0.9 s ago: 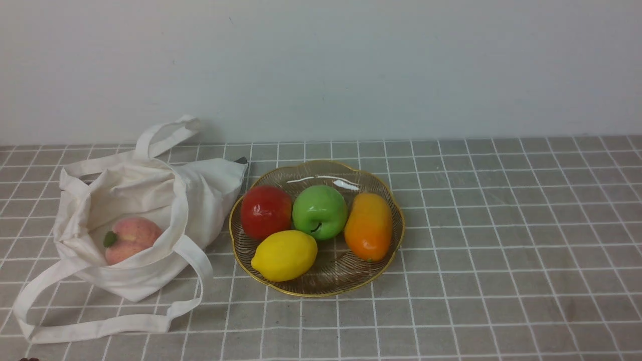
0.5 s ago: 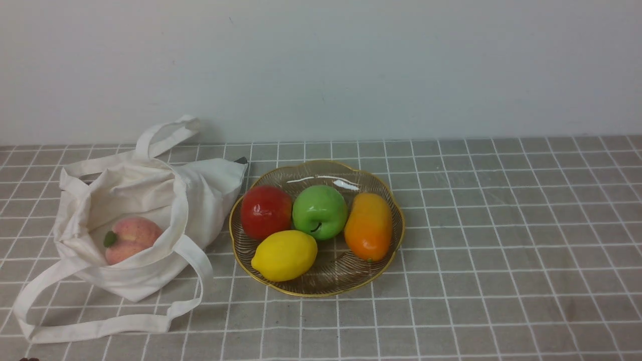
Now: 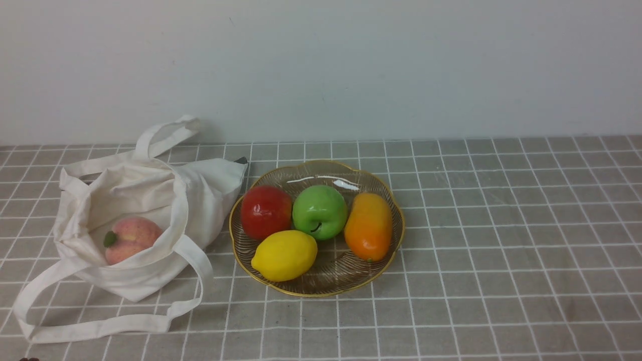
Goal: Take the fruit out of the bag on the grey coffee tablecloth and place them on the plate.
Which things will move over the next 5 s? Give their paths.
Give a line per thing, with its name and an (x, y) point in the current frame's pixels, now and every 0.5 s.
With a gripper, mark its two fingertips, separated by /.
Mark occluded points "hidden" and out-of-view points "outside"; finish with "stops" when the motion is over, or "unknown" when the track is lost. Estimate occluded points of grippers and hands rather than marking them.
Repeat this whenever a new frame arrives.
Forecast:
pink peach with green leaf: (132, 242) (132, 242) (132, 242) (132, 242) (132, 242) (132, 242) (145, 228) (176, 193) (207, 158) (322, 250) (332, 255)
robot's left gripper: outside (19, 323)/(19, 323) outside (64, 228)/(64, 228) (96, 203)/(97, 203) (100, 212)/(146, 214) (116, 230)/(162, 230) (108, 217)/(152, 217) (179, 132)/(224, 134) (307, 227)/(348, 238) (311, 223)/(357, 233)

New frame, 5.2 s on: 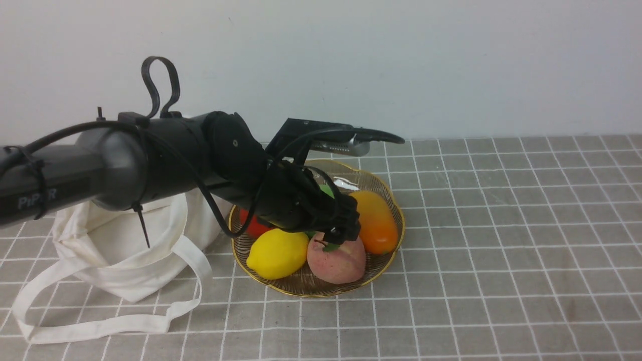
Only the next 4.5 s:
robot's left gripper: (311, 222)/(356, 233) (213, 105)/(215, 105) (51, 160)/(51, 160) (9, 260)/(9, 260) (1, 263)/(1, 263) (28, 360)/(28, 360) outside stops

